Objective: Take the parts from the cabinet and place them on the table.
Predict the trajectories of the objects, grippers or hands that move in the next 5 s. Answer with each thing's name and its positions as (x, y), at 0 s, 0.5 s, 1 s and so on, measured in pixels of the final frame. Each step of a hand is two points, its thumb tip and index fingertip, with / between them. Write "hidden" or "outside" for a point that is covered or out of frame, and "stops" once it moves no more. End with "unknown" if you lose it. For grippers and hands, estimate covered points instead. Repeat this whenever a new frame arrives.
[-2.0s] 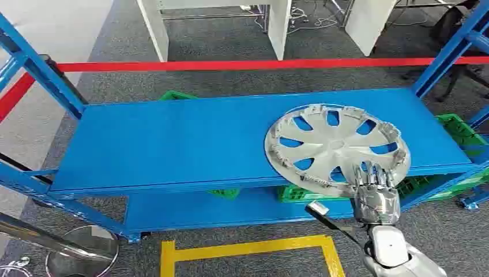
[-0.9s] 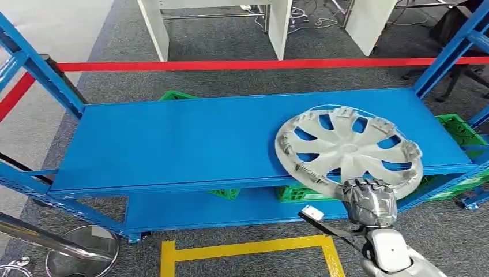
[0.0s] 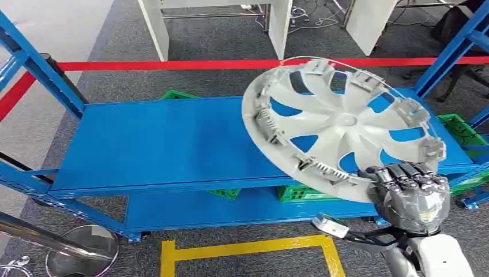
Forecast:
grey plastic hubcap: (344, 132) (346, 132) (327, 138) (318, 142) (319, 141) (320, 138) (317, 142) (325, 140) (327, 143) (347, 142) (351, 147)
right robot hand: (373, 181)/(362, 171) (368, 190)/(357, 177) (356, 197)/(345, 185) (350, 200)/(338, 187) (350, 200)/(339, 188) (351, 199)/(340, 187) (357, 207)/(345, 194) (364, 209)/(353, 195) (371, 212)/(360, 198) (380, 214)/(370, 199) (387, 218)/(377, 204)

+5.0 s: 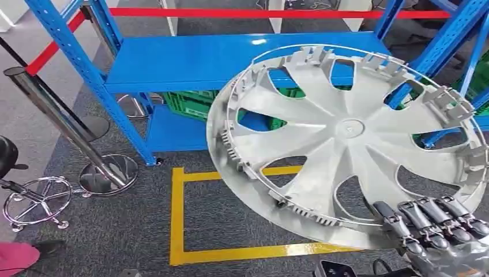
grey plastic hubcap: (351, 147) (362, 145) (365, 145) (368, 145) (371, 145) (371, 145) (371, 145) (372, 145) (378, 149) (386, 155) (397, 156)
right robot hand: (387, 218)/(377, 204) (390, 216)/(380, 201) (391, 215)/(380, 201) (392, 215)/(381, 200) (392, 214)/(382, 200) (394, 214)/(384, 199) (396, 213)/(386, 199) (400, 215)/(390, 201) (406, 221)/(396, 206) (414, 228)/(404, 214) (417, 229)/(407, 215)

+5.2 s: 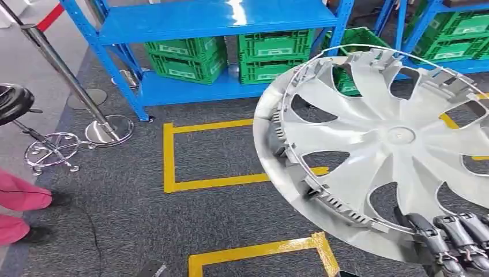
grey plastic hubcap: (402, 156) (405, 157) (407, 158) (409, 156) (412, 154) (407, 157) (408, 157) stops
right robot hand: (418, 229)/(408, 215) (421, 230)/(411, 216) (424, 231)/(415, 217) (426, 230)/(416, 216) stops

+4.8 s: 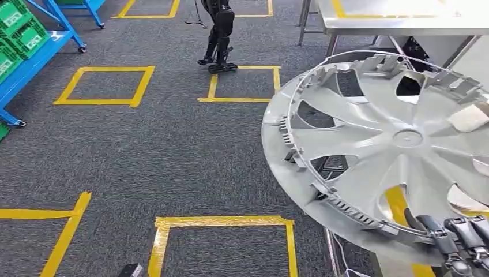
grey plastic hubcap: (410, 158) (415, 158) (415, 158) (413, 161) (411, 162) (416, 162) (420, 162) (416, 163) (413, 164) (421, 163) (422, 162)

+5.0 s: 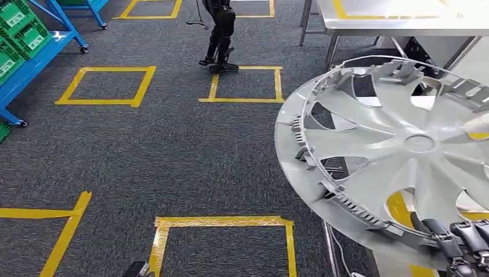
grey plastic hubcap: (422, 162) (416, 163) (411, 163) (406, 164) (415, 163) stops

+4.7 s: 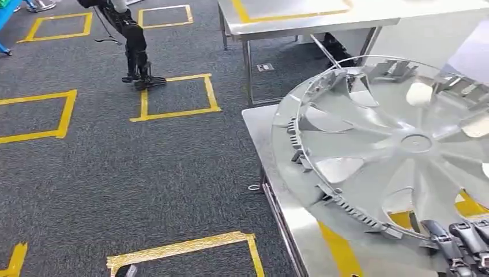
grey plastic hubcap: (419, 163) (414, 163) (409, 163) (399, 162) (399, 160) (396, 160) (392, 160) (390, 162) stops
right robot hand: (434, 235)/(424, 221) (432, 235)/(422, 222) (430, 235)/(420, 222) (427, 234)/(417, 220) (422, 230)/(412, 217) (418, 229)/(408, 215) (415, 228)/(404, 214) (414, 230)/(404, 216) (415, 230)/(404, 216) (414, 230)/(403, 217) (410, 228)/(400, 215)

